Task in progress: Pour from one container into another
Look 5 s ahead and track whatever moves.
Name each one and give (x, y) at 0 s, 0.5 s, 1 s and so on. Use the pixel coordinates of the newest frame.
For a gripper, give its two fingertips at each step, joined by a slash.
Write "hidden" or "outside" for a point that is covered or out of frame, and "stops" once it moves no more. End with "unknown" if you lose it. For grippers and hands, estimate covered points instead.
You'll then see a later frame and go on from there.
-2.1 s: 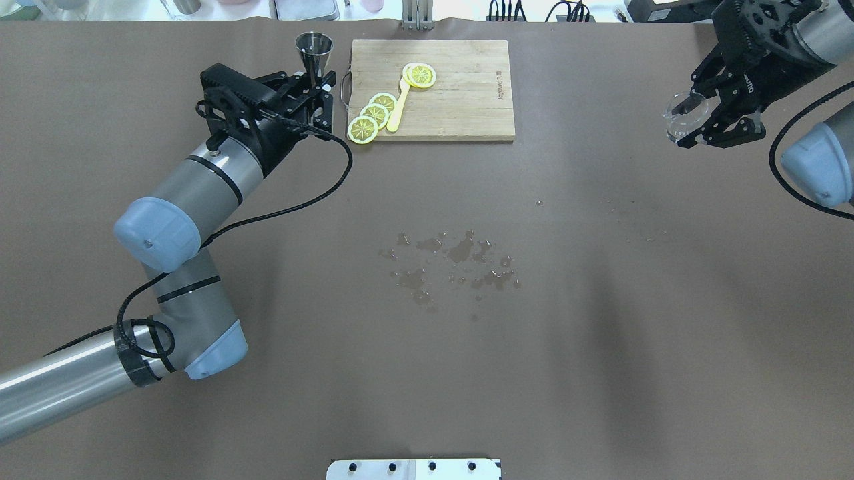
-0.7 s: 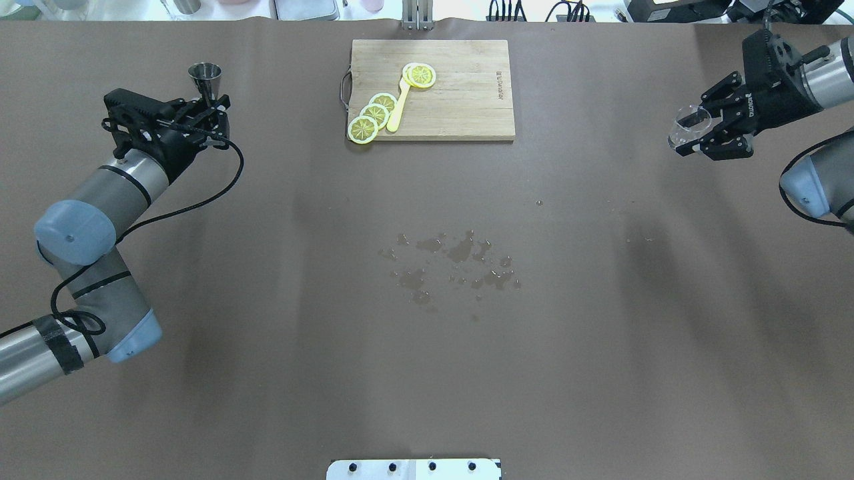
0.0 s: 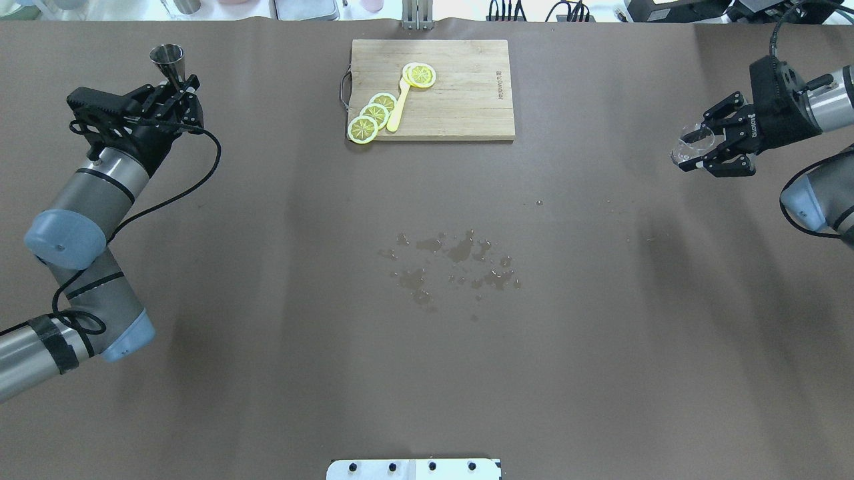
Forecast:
steel jigger: (175, 77) (181, 77) (184, 73) (177, 82) (158, 91) (139, 102) (120, 113) (120, 127) (134, 152) (147, 169) (149, 173)
small clear glass cup: (694, 145) (669, 159) (647, 172) (633, 186) (624, 196) (618, 202) (613, 208) stops
robot's left gripper: (187, 76)/(199, 79) (193, 76)/(205, 78) (193, 69)/(206, 71) (182, 78)/(195, 78) (162, 89)/(175, 88) (135, 103)/(147, 101) (120, 108)/(132, 105) (119, 124)/(131, 120) (134, 148)/(145, 143) (147, 165)/(158, 161) (145, 168)/(156, 165)
robot's right gripper: (677, 171)/(677, 148) (654, 183)/(654, 161) (630, 196)/(631, 174) (617, 208)/(619, 187) (610, 218)/(613, 197) (605, 224)/(607, 204) (601, 225)/(604, 204) (599, 224)/(602, 200) (600, 226)/(604, 196) (597, 225)/(602, 193) (594, 222)/(599, 189)

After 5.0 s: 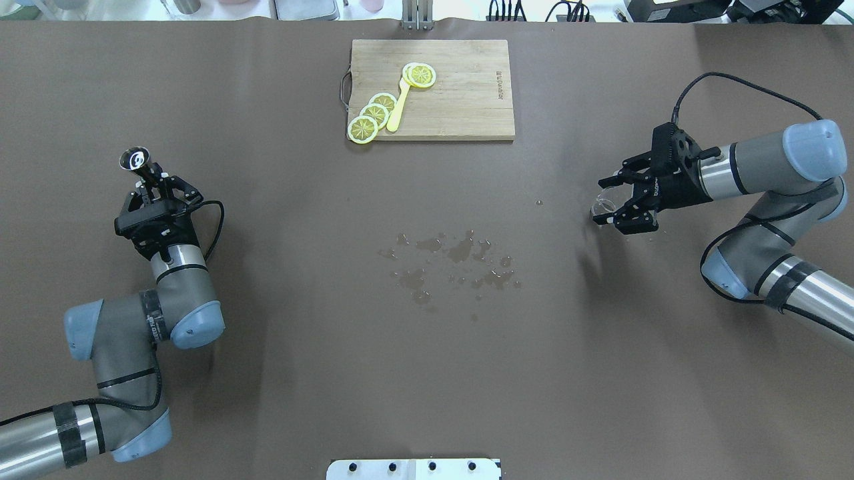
steel jigger: (149, 173) (149, 173) (148, 172) (148, 172) (156, 187) stops
robot's left gripper: (145, 168)/(157, 165) (143, 168)/(154, 164) (143, 165)/(154, 161) (146, 165)/(158, 162) (146, 168)/(162, 163) (136, 181)/(185, 165) (133, 181)/(182, 165) (127, 184)/(178, 168) (122, 195)/(174, 179) (105, 207)/(160, 193) (99, 200)/(158, 188)
robot's right gripper: (594, 222)/(598, 189) (619, 202)/(623, 169) (654, 186)/(658, 146) (696, 172)/(706, 146) (755, 178)/(781, 158) outside outside outside outside outside outside

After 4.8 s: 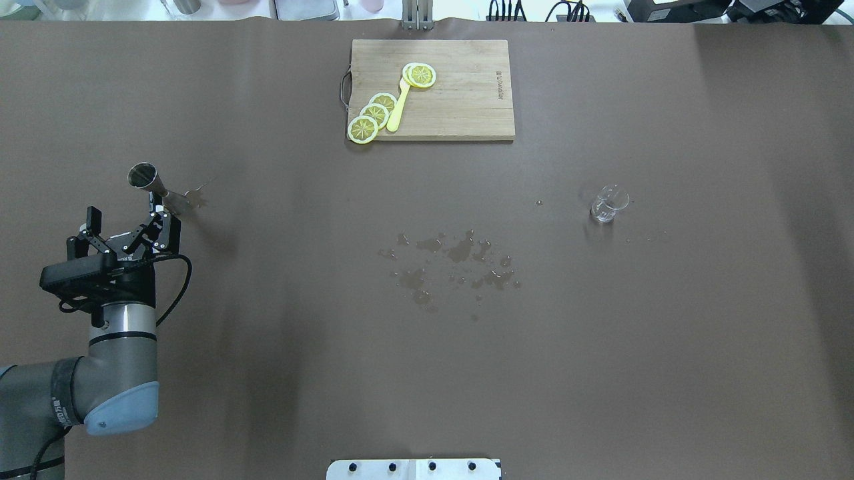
robot's left gripper: (97, 205)/(154, 192) (123, 193)/(186, 186) (196, 184)/(257, 187) (213, 176)/(269, 185) (178, 153)/(235, 165) (129, 122)/(185, 136) (70, 130)/(122, 142) outside/(14, 141) outside outside outside

